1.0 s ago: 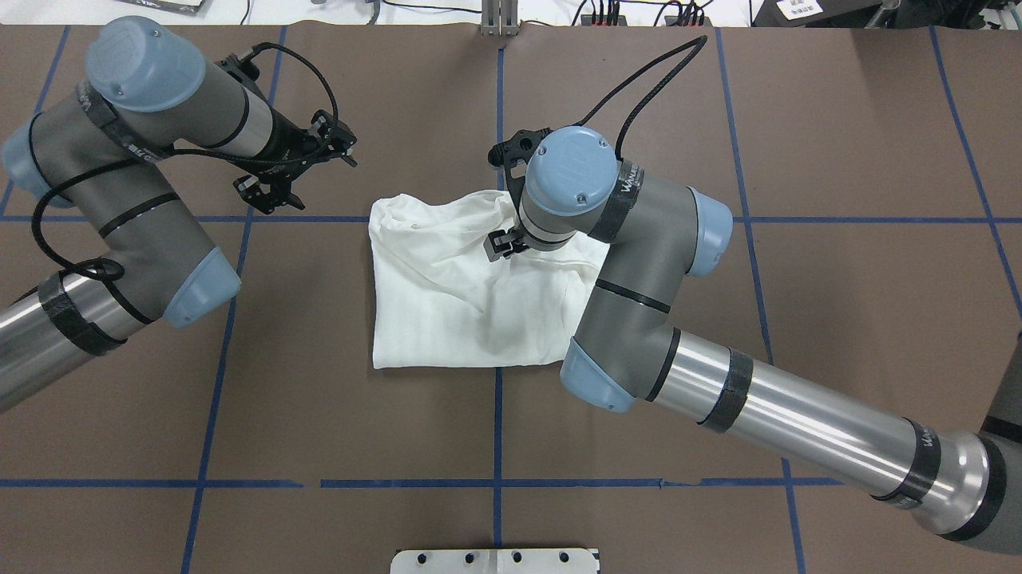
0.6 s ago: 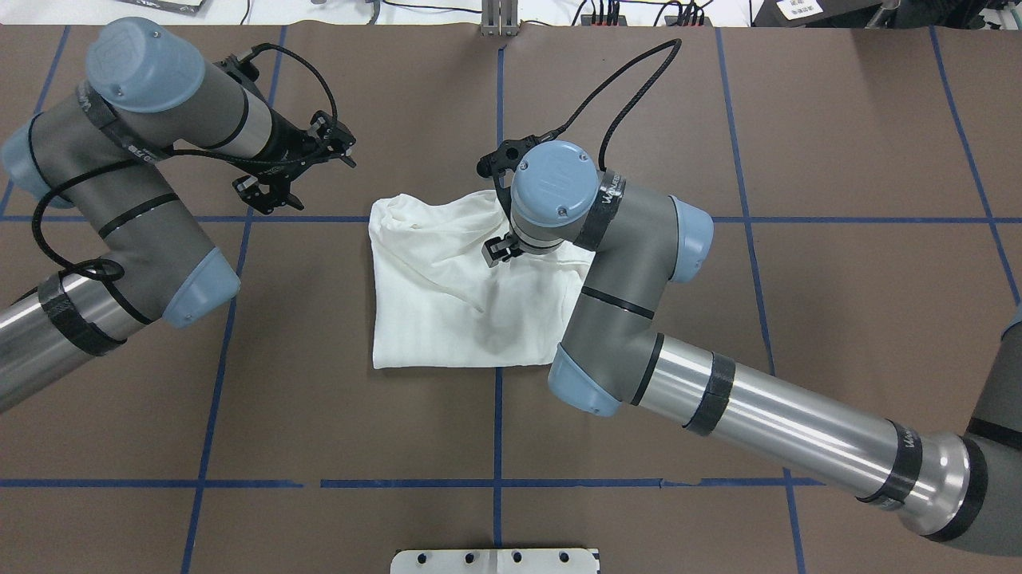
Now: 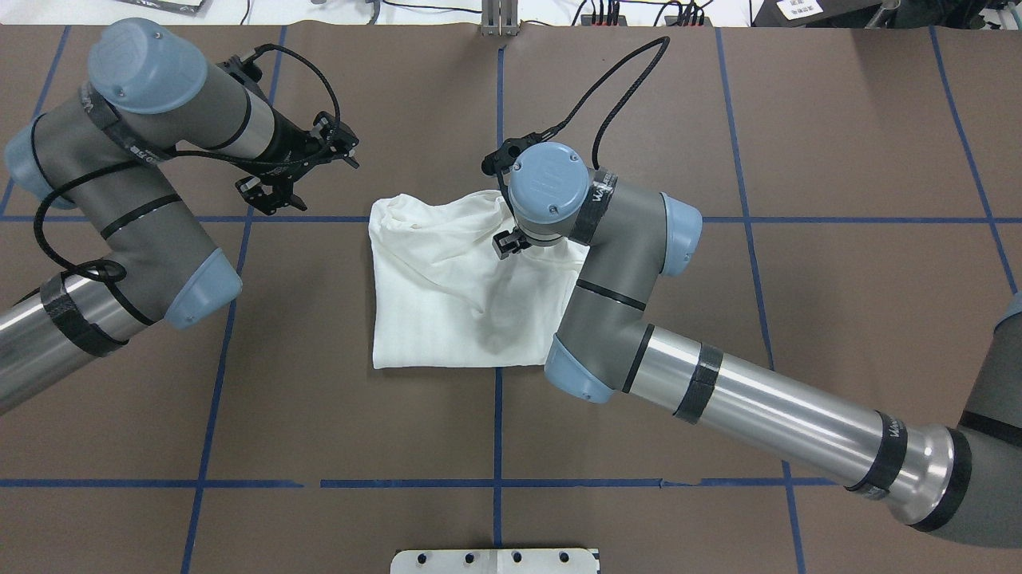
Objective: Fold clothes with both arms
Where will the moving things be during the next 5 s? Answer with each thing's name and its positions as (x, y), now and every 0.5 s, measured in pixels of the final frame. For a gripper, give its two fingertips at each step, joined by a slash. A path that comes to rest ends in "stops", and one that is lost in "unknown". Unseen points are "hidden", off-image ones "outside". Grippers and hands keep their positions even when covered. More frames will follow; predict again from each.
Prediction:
robot's left gripper: (306, 203)/(354, 165) (313, 202)/(361, 164) (298, 200)/(350, 164) (169, 163)/(231, 148) outside/(20, 123) outside outside outside outside stops
robot's right gripper: (520, 246)/(569, 220) (596, 192)/(644, 163) (656, 139)/(708, 114) (810, 113)/(864, 89) (981, 135)/outside outside outside outside outside outside outside

